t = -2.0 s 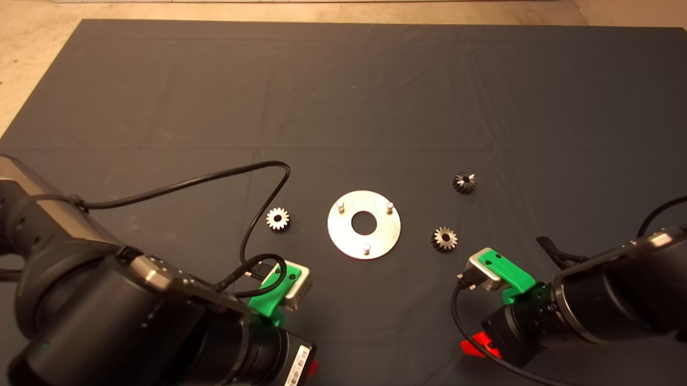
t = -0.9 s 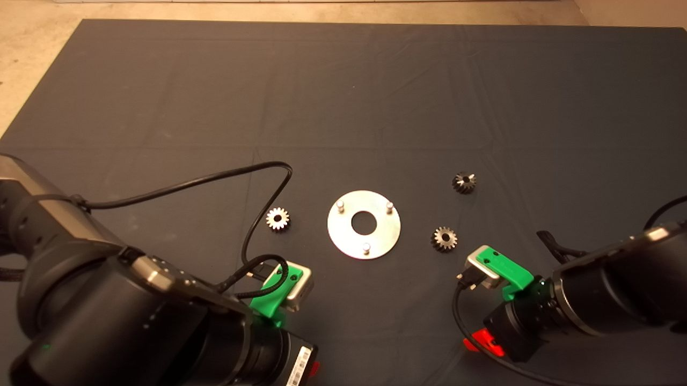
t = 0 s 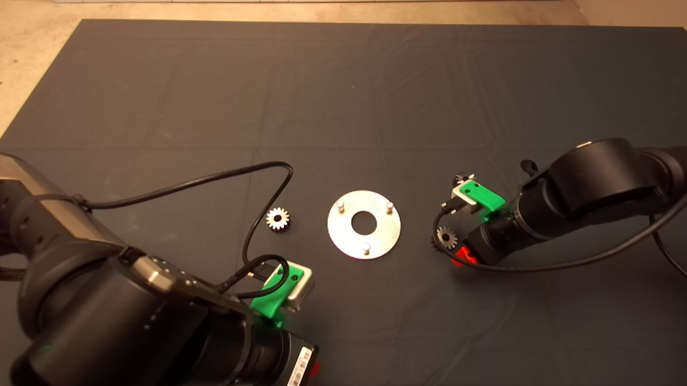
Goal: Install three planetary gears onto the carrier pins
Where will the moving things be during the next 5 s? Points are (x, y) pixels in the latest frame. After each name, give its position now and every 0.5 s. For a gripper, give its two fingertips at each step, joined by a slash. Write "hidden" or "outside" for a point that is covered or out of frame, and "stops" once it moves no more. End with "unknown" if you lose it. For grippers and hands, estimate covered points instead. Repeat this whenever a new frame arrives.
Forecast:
robot's right gripper: (458, 261)/(488, 241) (446, 255)/(475, 234) (441, 249)/(470, 229) (435, 254)/(463, 233) (432, 257)/(459, 236) (433, 256)/(458, 236) (435, 255)/(457, 237) (436, 254)/(457, 238) stops

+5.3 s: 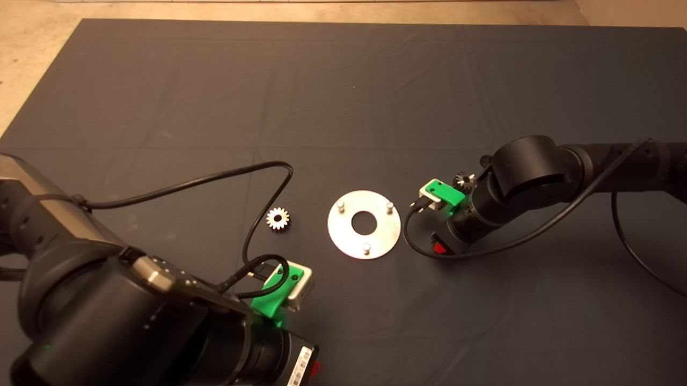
small metal gear: hidden hidden hidden hidden (460, 243) (463, 244) (437, 248) (410, 248) (387, 245) (377, 243) hidden
robot's right gripper: (439, 248)/(454, 236) (440, 247)/(453, 236) (440, 247)/(453, 236) (441, 247)/(452, 237) (452, 256)/(463, 245) (463, 253)/(473, 240) (445, 256)/(455, 241) (408, 259)/(418, 243) (386, 255)/(396, 241) (371, 251)/(381, 237) (367, 251)/(377, 237)

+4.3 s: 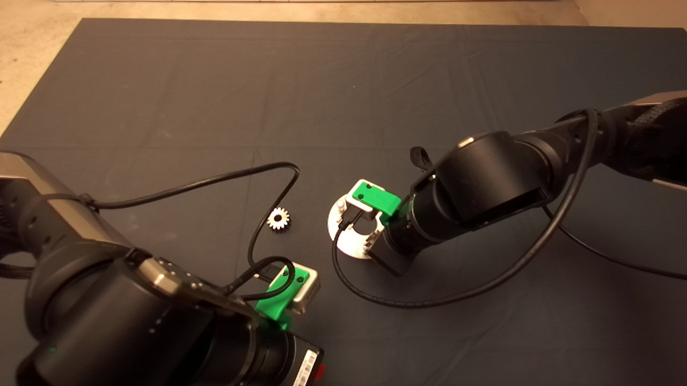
robot's right gripper: (376, 254)/(387, 239) (366, 252)/(376, 238) (366, 250)/(376, 236) (368, 243)/(377, 229) (363, 246)/(371, 231) (361, 250)/(369, 235) (364, 250)/(372, 236) (371, 251)/(379, 237) stops

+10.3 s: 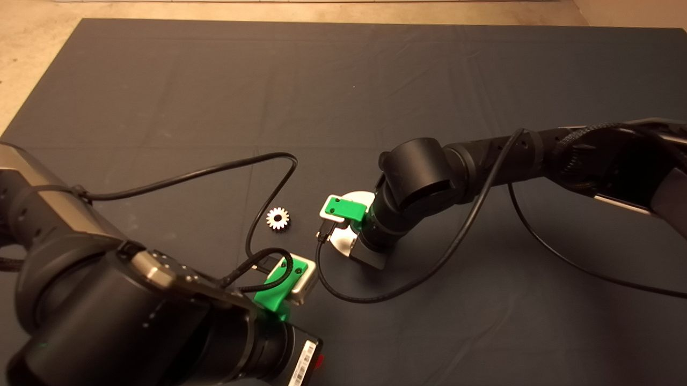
robot's left gripper: (283, 342)/(315, 357) (282, 341)/(314, 357) (282, 341)/(315, 356) (283, 340)/(315, 355) (283, 339)/(315, 354) (282, 337)/(314, 352) (282, 336)/(314, 351) (283, 332)/(315, 347) (288, 324)/(320, 339) stops
robot's right gripper: (361, 255)/(367, 240) (360, 256)/(367, 240) (358, 259)/(368, 237) (356, 263)/(370, 233) (354, 265)/(370, 232) (352, 244)/(369, 211) (430, 190)/(454, 166) (461, 195)/(487, 174) (474, 198)/(501, 181) (478, 192)/(506, 181) (460, 196)/(487, 185)

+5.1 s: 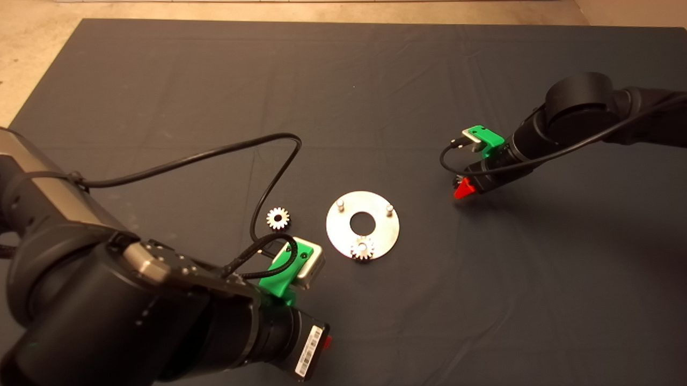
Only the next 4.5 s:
robot's right gripper: (460, 195)/(486, 185) (458, 190)/(485, 181) (456, 188)/(483, 179) (457, 187)/(483, 178) (452, 186)/(474, 178) (452, 183)/(470, 176) (454, 182)/(469, 177) (454, 182)/(468, 177) (452, 184)/(466, 178) (451, 188)/(467, 181)

